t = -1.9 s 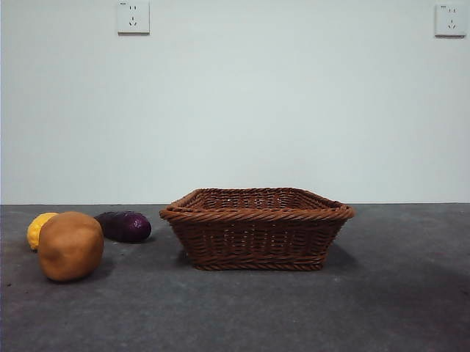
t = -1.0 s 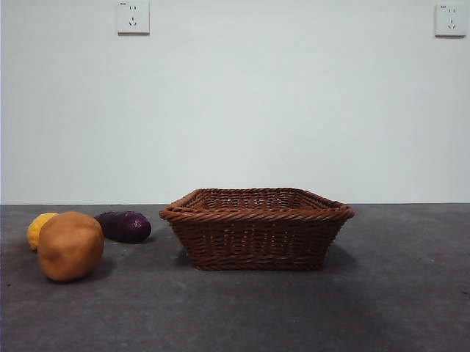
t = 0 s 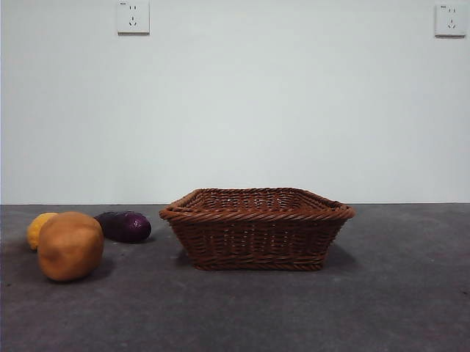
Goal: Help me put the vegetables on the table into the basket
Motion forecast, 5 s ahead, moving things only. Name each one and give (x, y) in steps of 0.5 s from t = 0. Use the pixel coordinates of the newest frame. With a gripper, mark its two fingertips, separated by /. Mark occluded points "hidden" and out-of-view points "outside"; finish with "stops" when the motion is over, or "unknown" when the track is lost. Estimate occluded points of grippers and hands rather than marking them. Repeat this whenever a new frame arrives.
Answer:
brown wicker basket: (257, 228) (257, 228) (257, 228) (257, 228) (257, 228) (257, 228) (264, 201) (295, 25) (316, 9) (318, 9) (319, 10)
left gripper: outside outside outside outside outside (0, 19)/(25, 4) (0, 34)/(27, 18) (2, 127)/(49, 108) (12, 193)/(77, 180) (6, 230)/(76, 220) (28, 239)/(71, 226)
right gripper: outside outside (336, 26)/(391, 64) (301, 137)/(357, 160) (284, 199)/(344, 213) (297, 216)/(337, 219) (304, 184)/(312, 184) (325, 11)/(333, 10) outside outside outside

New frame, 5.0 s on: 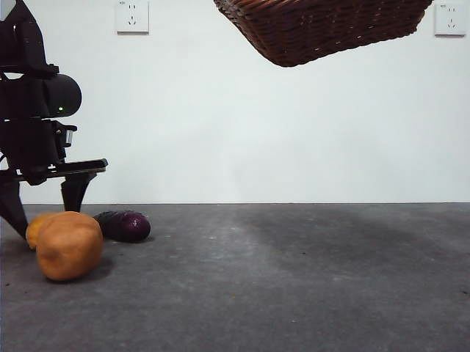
brown wicker basket: (319, 10) (321, 11) (312, 27) (297, 165) (283, 158) (293, 156) (319, 153) (329, 124) (330, 112) (334, 116) (318, 146)
yellow corn cob: (48, 231) (46, 228) (45, 65) hidden (263, 123) (267, 138) (294, 160) (312, 133) (312, 122) (316, 124) (295, 153)
orange-brown potato: (70, 246) (70, 246) (70, 246) (70, 246) (70, 246) (70, 246) (70, 246) (70, 246) (70, 246) (70, 246) (157, 102)
left gripper: (29, 239)/(71, 226) (34, 230)/(65, 222) (28, 60)/(67, 65) outside (253, 120)/(282, 134) (188, 97)/(228, 113) (21, 4)/(86, 12) (51, 132)/(134, 134) (8, 246)/(109, 239) (34, 247)/(103, 246) (133, 105)/(185, 93)
right gripper: outside outside (342, 12)/(350, 10) (328, 140)/(339, 137) (318, 136)/(330, 134) (326, 136)/(338, 134) (351, 135)/(361, 133) (354, 108)/(365, 105) (356, 100)/(367, 98) (359, 102)/(370, 100) (344, 127)/(355, 124)

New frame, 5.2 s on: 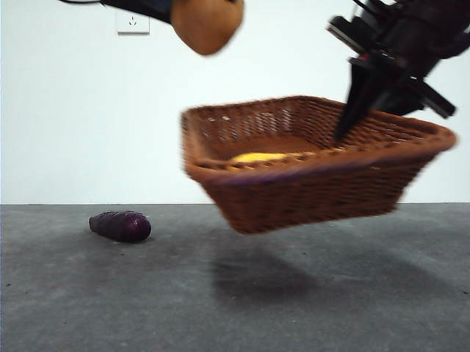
brown wicker basket: (308, 163) (269, 160) (280, 154) (304, 105) (318, 56) (321, 58) (321, 58) (323, 91) (327, 144) (239, 157) (238, 169)
yellow corn cob: (283, 169) (243, 163) (255, 162) (282, 115) (300, 69) (309, 71) (311, 71) (310, 102) (308, 152) (209, 162) (208, 173)
orange-brown potato: (207, 18) (216, 128) (226, 133) (257, 88) (272, 41) (276, 43) (276, 43) (279, 76) (283, 130) (205, 137) (200, 150)
purple eggplant: (121, 227) (121, 227) (121, 227) (121, 227) (121, 227) (121, 227) (119, 228) (118, 152) (119, 32) (226, 42) (243, 112)
left gripper: (187, 23)/(234, 4) (191, 132)/(251, 120) (134, 122)/(209, 99) (63, 131)/(131, 111) (80, 210)/(146, 195) (82, 230)/(143, 216) (94, 234)/(133, 220) (102, 155)/(131, 148) (105, 29)/(137, 31) (208, 47)/(248, 35) (227, 121)/(248, 98)
right gripper: (335, 141)/(346, 138) (305, 134)/(317, 132) (315, 130)/(327, 128) (336, 88)/(347, 86) (347, 40)/(358, 38) (350, 40)/(361, 38) (349, 40)/(360, 38) (349, 70)/(359, 68) (350, 118)/(360, 116) (288, 140)/(298, 139) (287, 144)/(297, 143)

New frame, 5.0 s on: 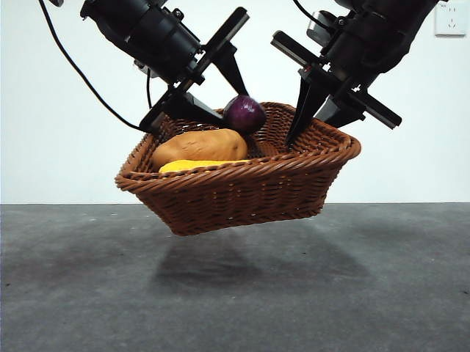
brown wicker basket: (238, 169) (247, 168) (364, 130) (397, 198) (397, 229) stops
yellow corn cob: (208, 173) (217, 171) (333, 135) (375, 199) hidden hidden hidden hidden hidden hidden hidden
orange-brown potato: (200, 151) (208, 148) (319, 118) (358, 183) (358, 209) stops
purple eggplant: (244, 115) (269, 147) (370, 111) (411, 181) (407, 215) stops
left gripper: (228, 124)/(248, 100) (228, 68)/(264, 10) outside outside outside outside outside outside outside outside outside
right gripper: (287, 144)/(297, 143) (292, 145)/(303, 143) (391, 105)/(401, 103) (430, 177)/(439, 176) (422, 211)/(441, 211) (426, 127)/(455, 135) outside outside outside outside outside

